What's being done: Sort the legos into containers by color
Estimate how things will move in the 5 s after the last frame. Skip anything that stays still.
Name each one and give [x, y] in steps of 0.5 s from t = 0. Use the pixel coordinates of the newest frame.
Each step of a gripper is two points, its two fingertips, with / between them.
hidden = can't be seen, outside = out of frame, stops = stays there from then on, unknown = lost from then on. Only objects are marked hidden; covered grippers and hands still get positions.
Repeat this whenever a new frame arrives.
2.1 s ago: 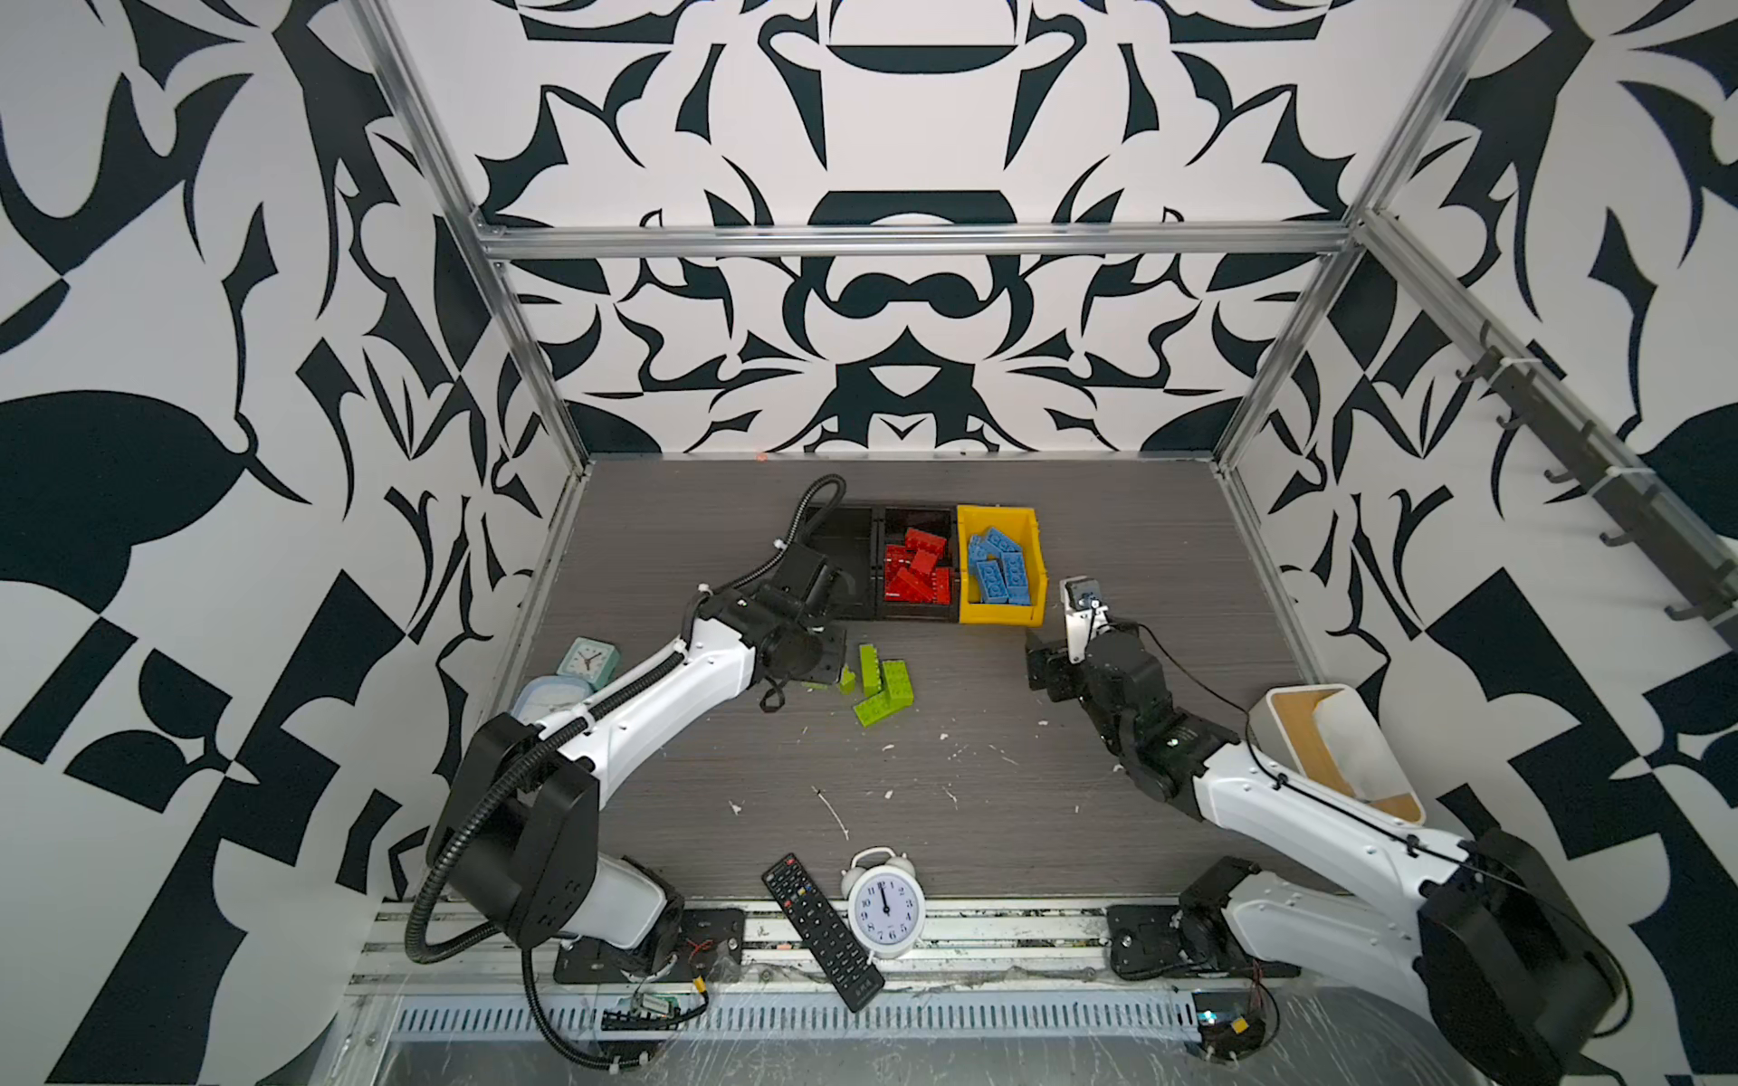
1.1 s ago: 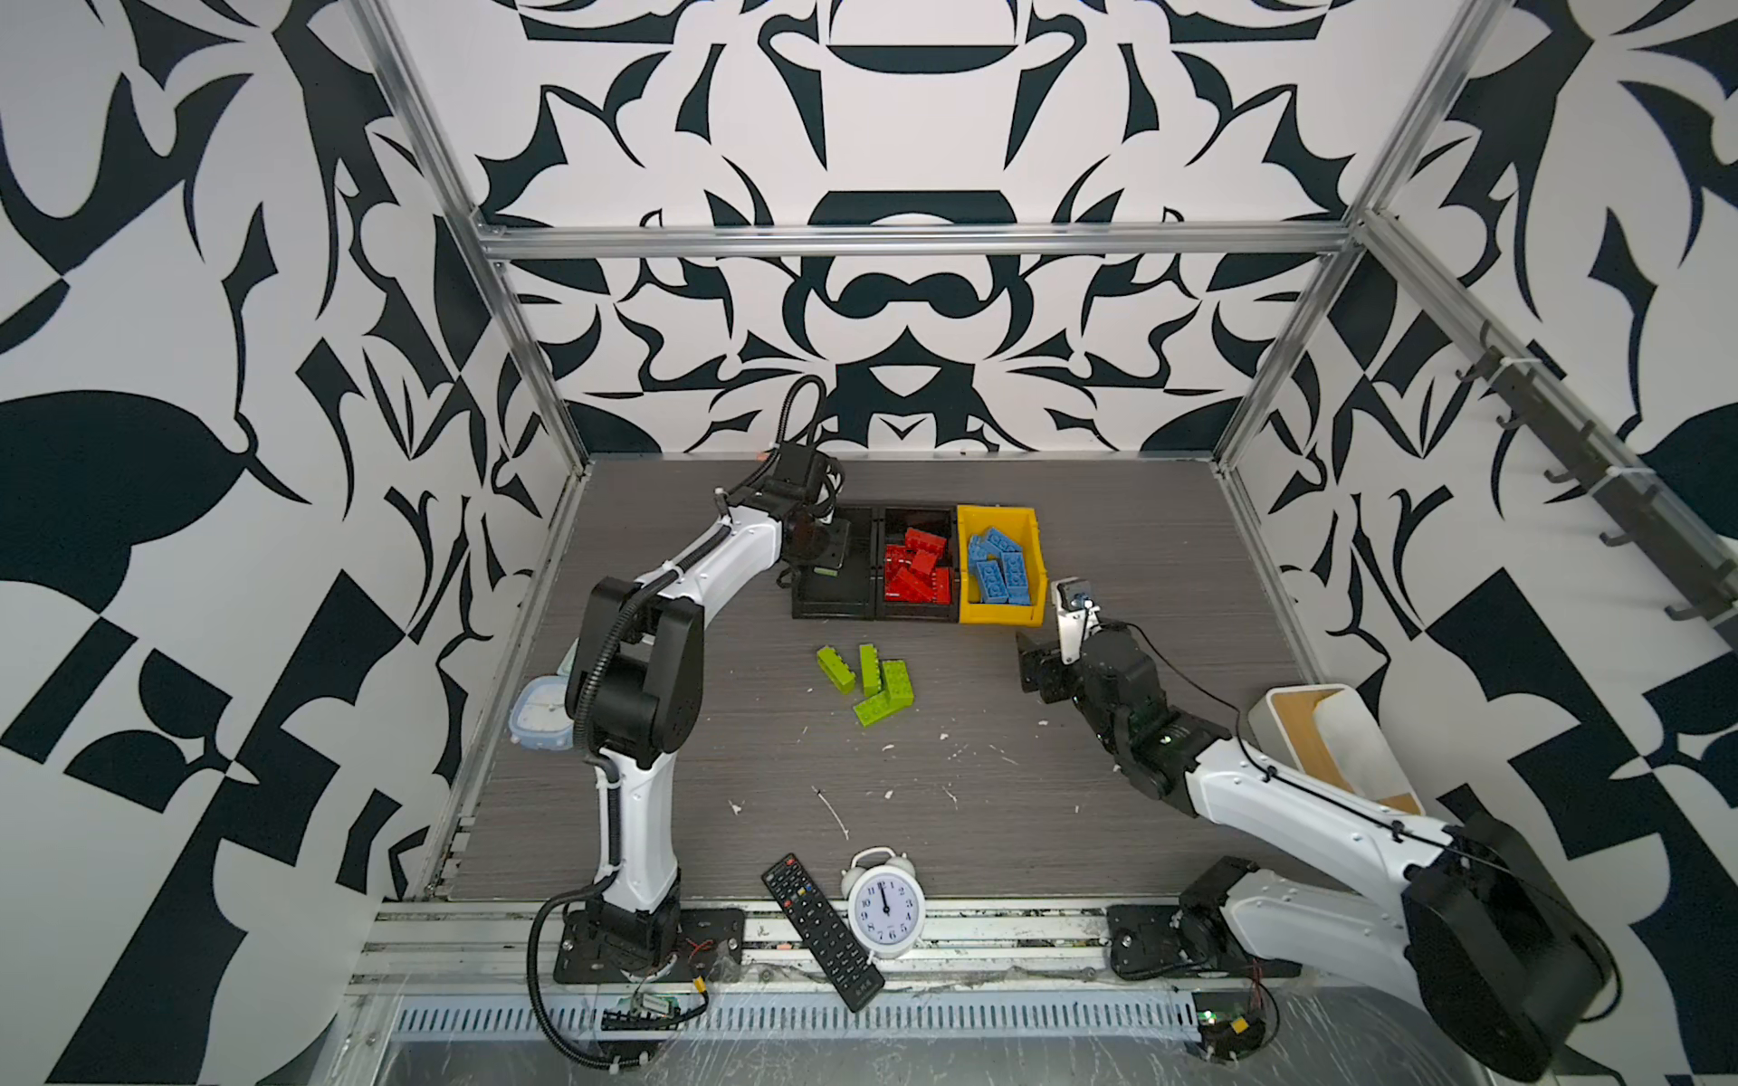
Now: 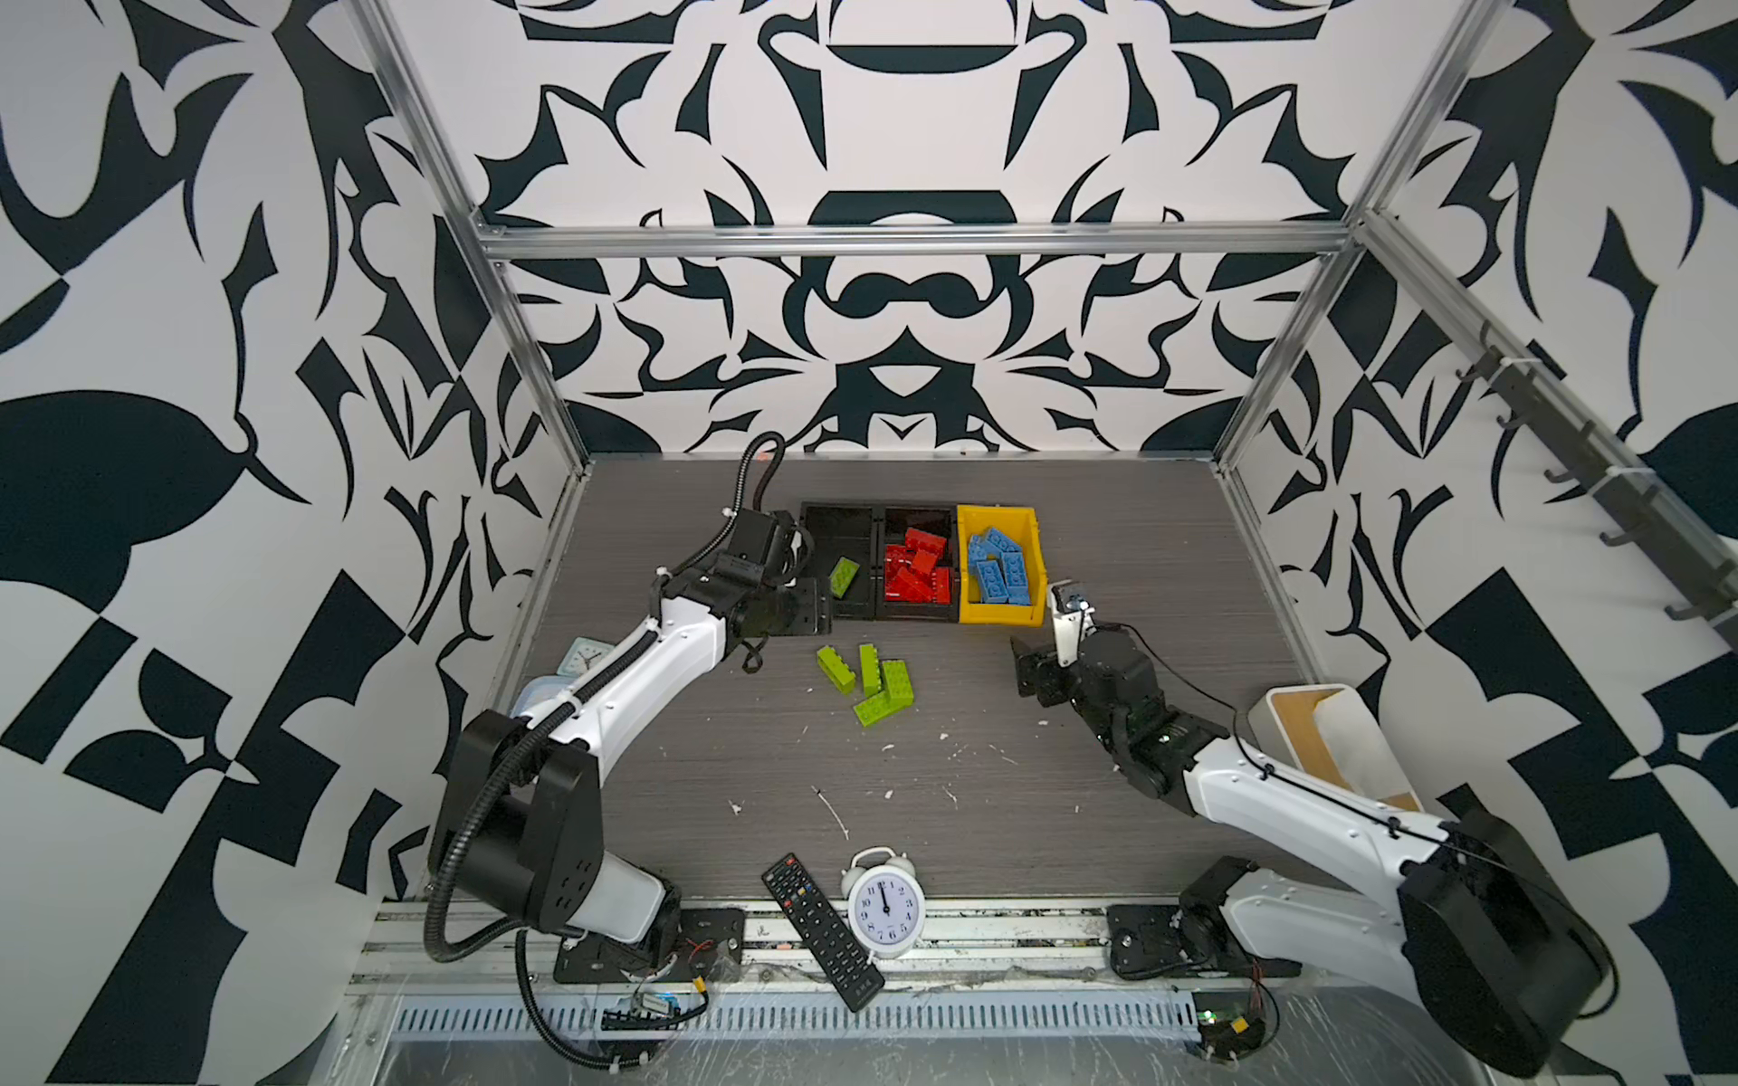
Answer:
lime green lego brick: [836, 668] [836, 668] [836, 668] [836, 668] [834, 668] [830, 668] [827, 664] [826, 625] hidden hidden [828, 551]
robot's left gripper: [786, 611]/[833, 609] [798, 668]/[846, 664] [808, 671]/[852, 666] [816, 668]/[856, 664] [817, 668]/[847, 666] [819, 670]/[840, 669] [819, 664]/[835, 663] [820, 636]/[835, 636] [828, 550]/[843, 551] [829, 542]/[842, 544] [821, 535]/[849, 540]

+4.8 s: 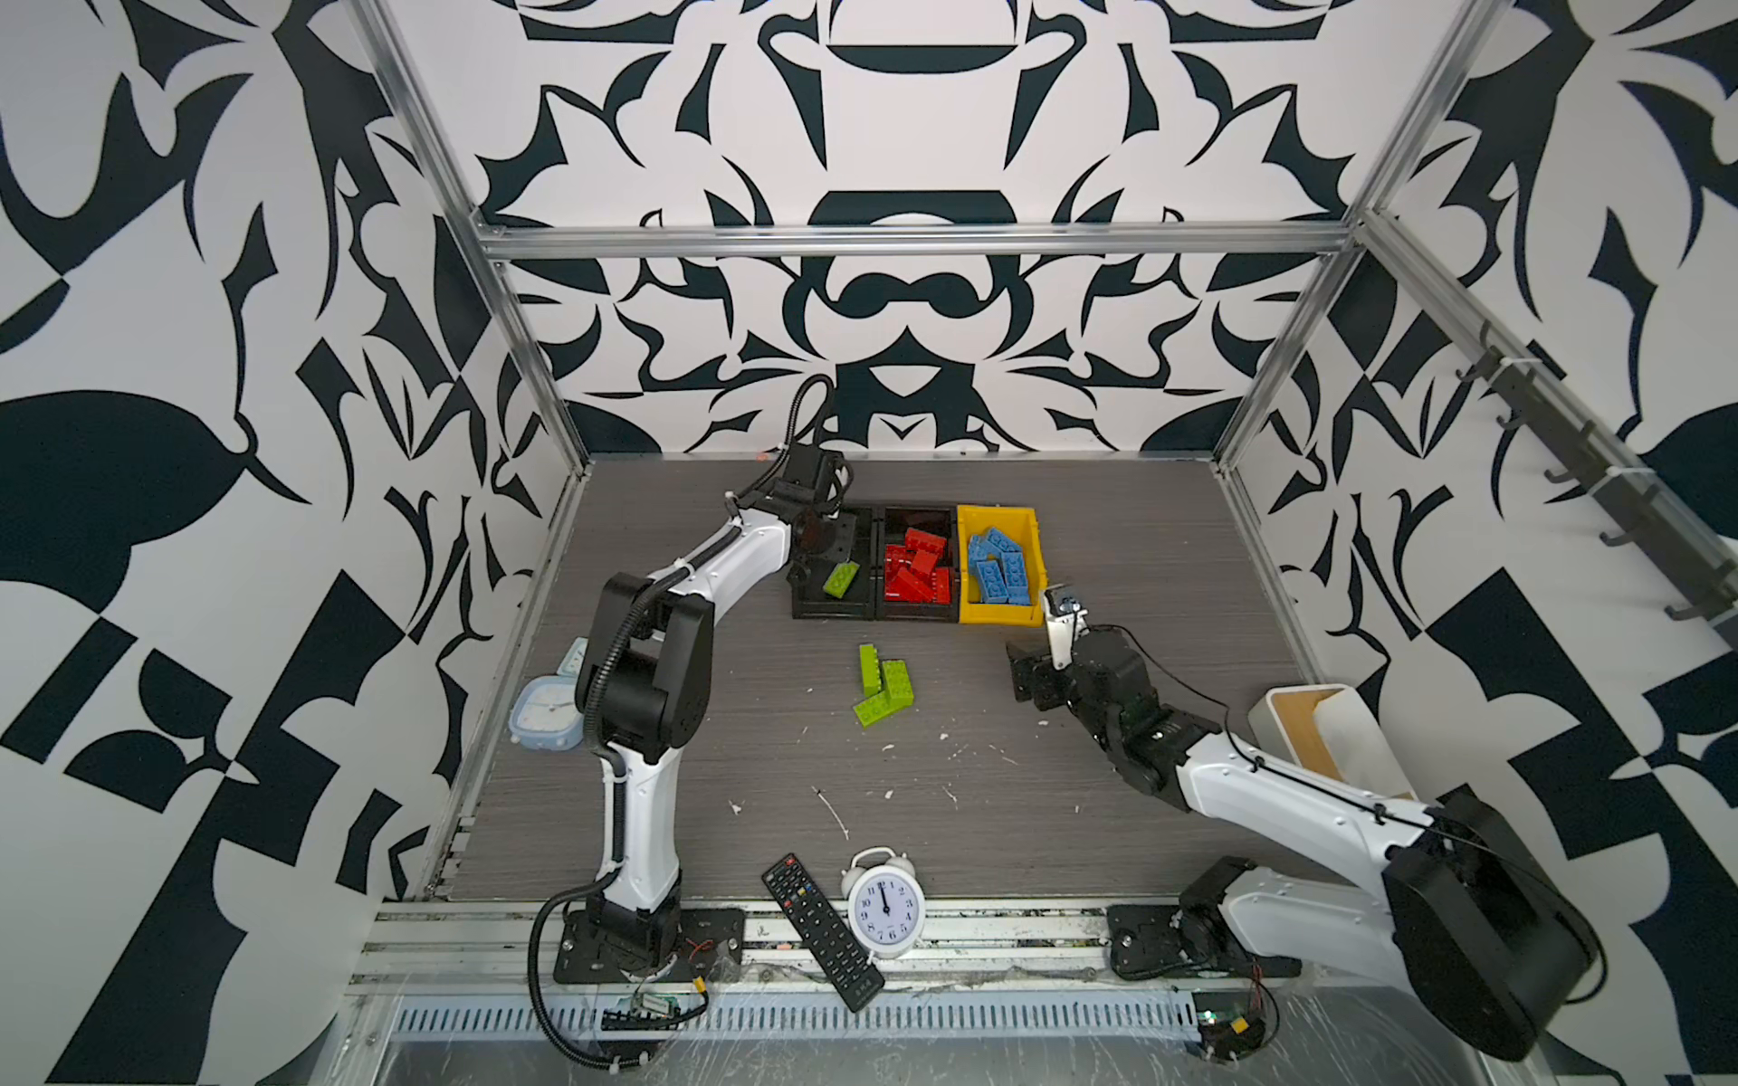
robot's left gripper: [827, 536]/[845, 539] [816, 540]/[845, 544] [822, 600]/[852, 602] [837, 629]/[867, 630] [846, 654]/[875, 655] [855, 664]/[882, 665] [857, 668]/[879, 670] [861, 667]/[875, 668] [855, 645]/[870, 647] [838, 563]/[854, 564] [834, 520]/[848, 522]

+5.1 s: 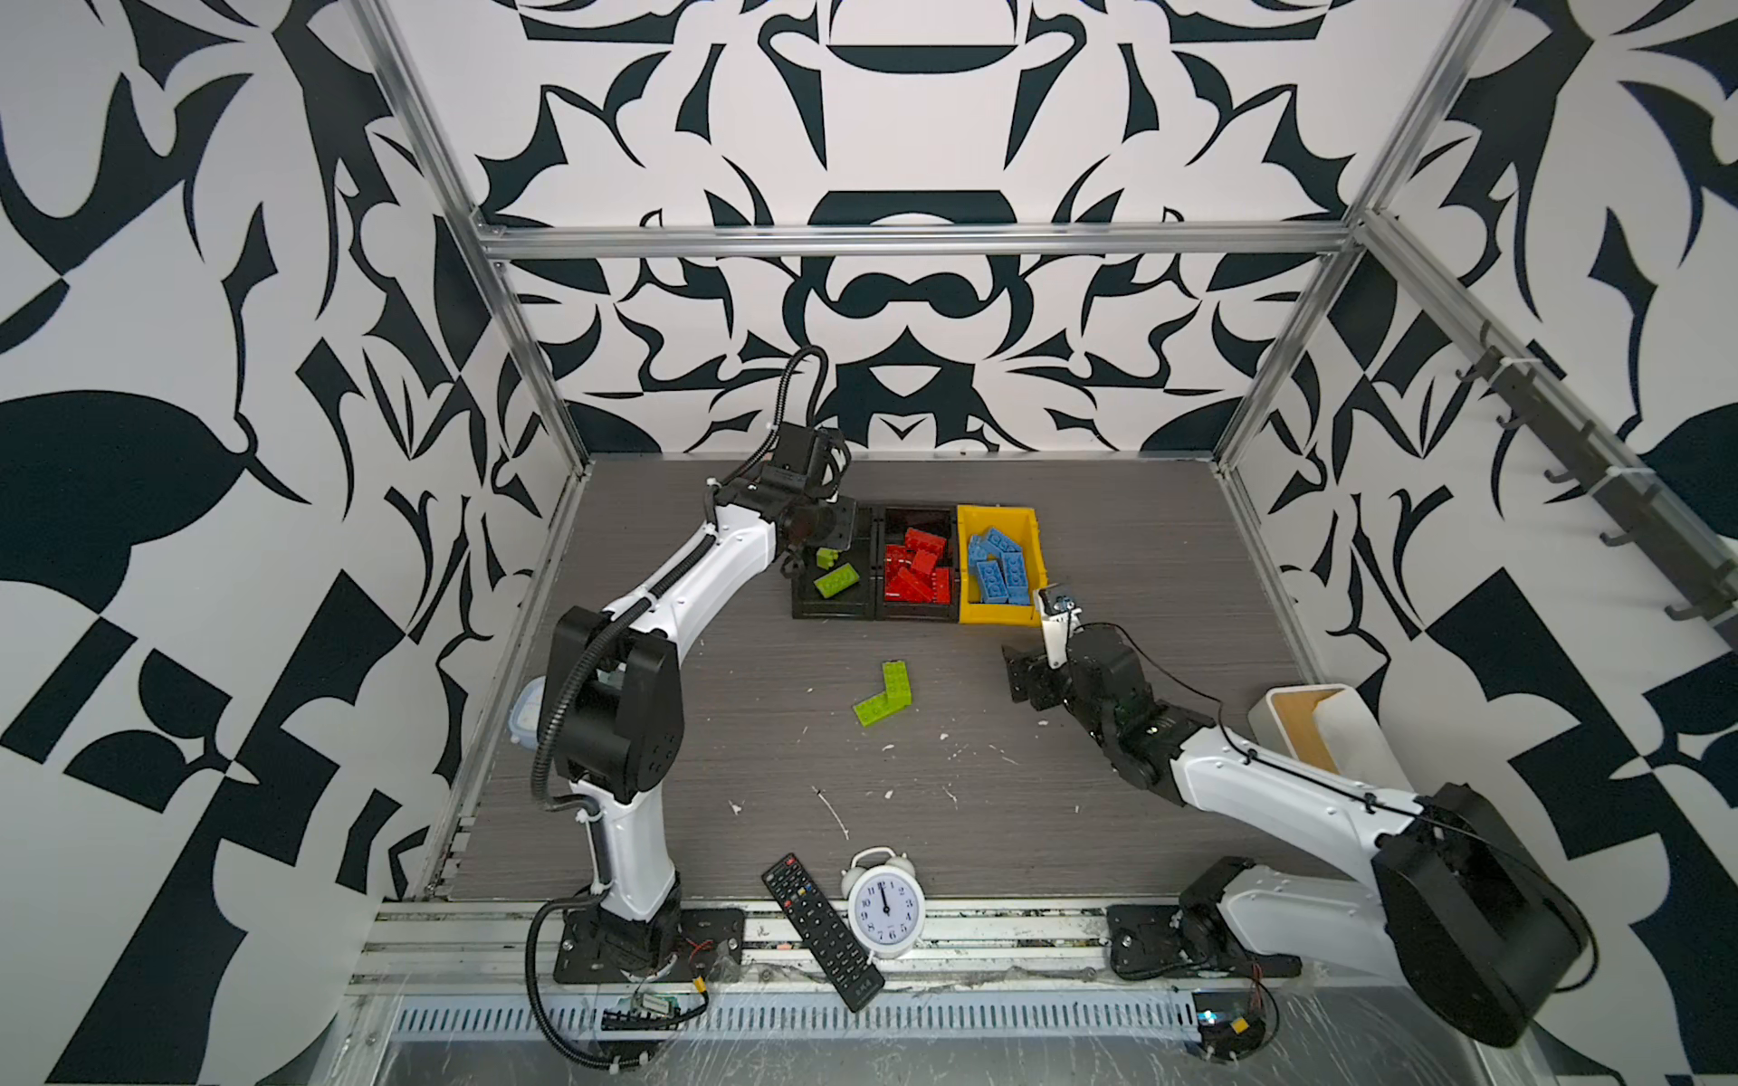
robot's left gripper: [836, 522]/[850, 524] [844, 540]/[858, 542] [839, 536]/[866, 539] [829, 540]/[860, 541] [860, 600]/[897, 604] [876, 626]/[915, 632] [879, 660]/[916, 666] [880, 675]/[914, 681] [885, 676]/[912, 681] [884, 666]/[915, 672] [875, 664]/[910, 678]

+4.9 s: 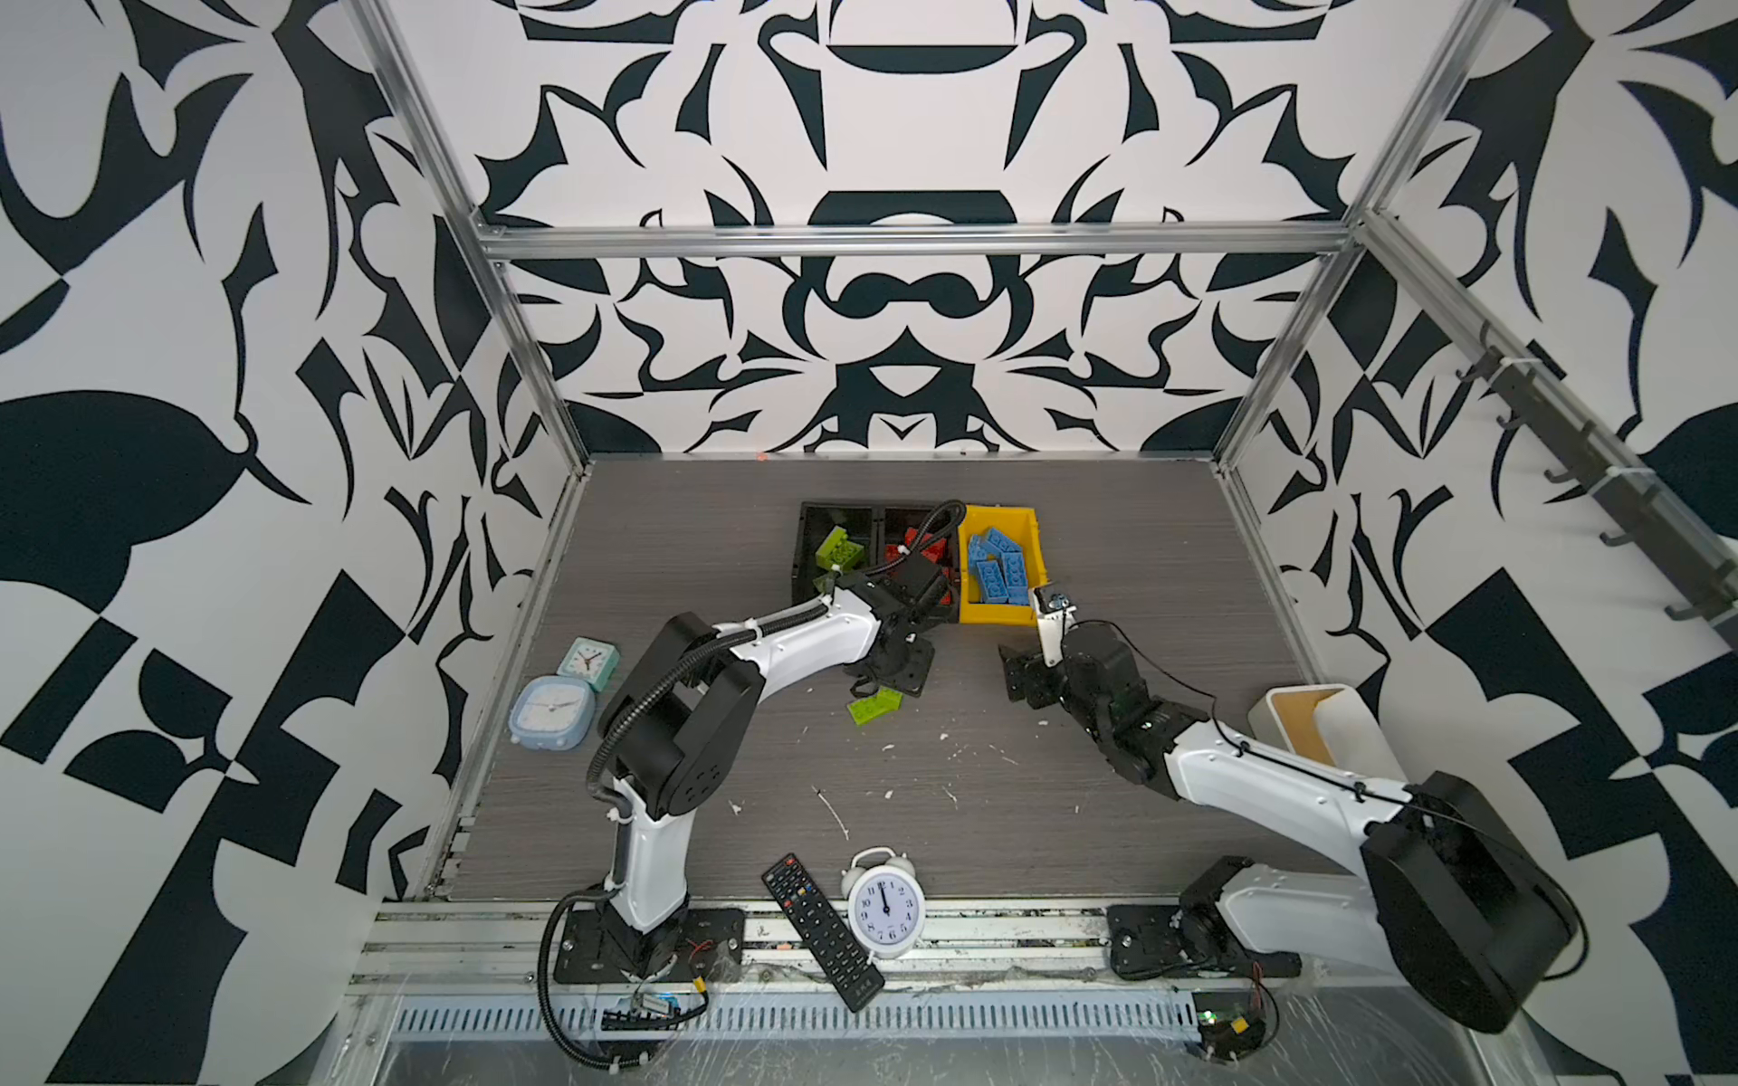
lime green lego brick: [891, 687] [891, 687] [894, 684] [892, 675] [877, 637] [834, 579] [847, 580] stops
robot's left gripper: [876, 665]/[913, 678] [877, 661]/[912, 676] [878, 671]/[909, 686] [883, 671]/[902, 681] [864, 620]/[884, 627] [823, 542]/[843, 546] [829, 543]/[853, 550] [826, 564]/[861, 579] [862, 666]/[896, 692] [861, 697]/[894, 725] [865, 699]/[881, 712]

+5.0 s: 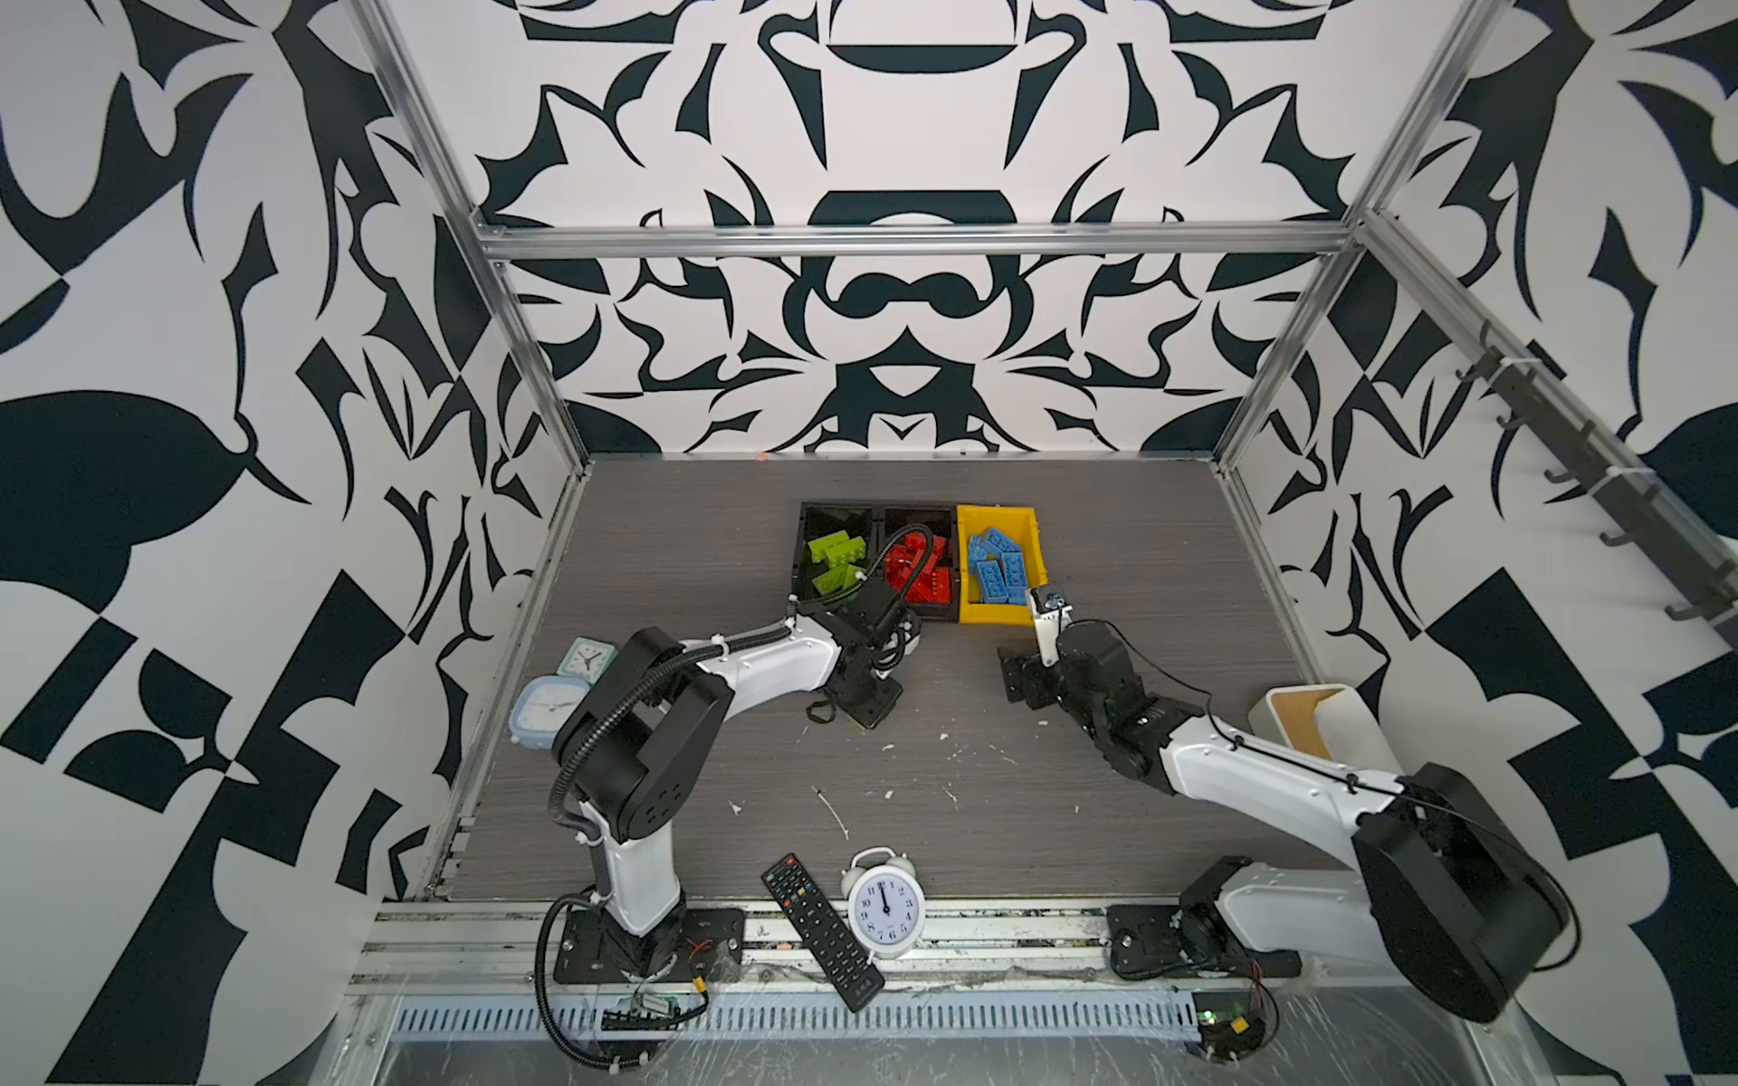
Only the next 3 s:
lime green lego brick: [869, 706] hidden [823, 575] stops
robot's left gripper: [865, 699]/[881, 712] [841, 632]/[859, 642] [827, 527]/[844, 535] [780, 524]/[839, 546] [653, 622]/[723, 621] stops
robot's right gripper: [1000, 651]/[1058, 632] [1000, 651]/[1058, 632] [1001, 652]/[1058, 633] [1026, 634]/[1090, 621] [1120, 615]/[1191, 626] [1108, 637]/[1176, 642] [1109, 627]/[1177, 633]

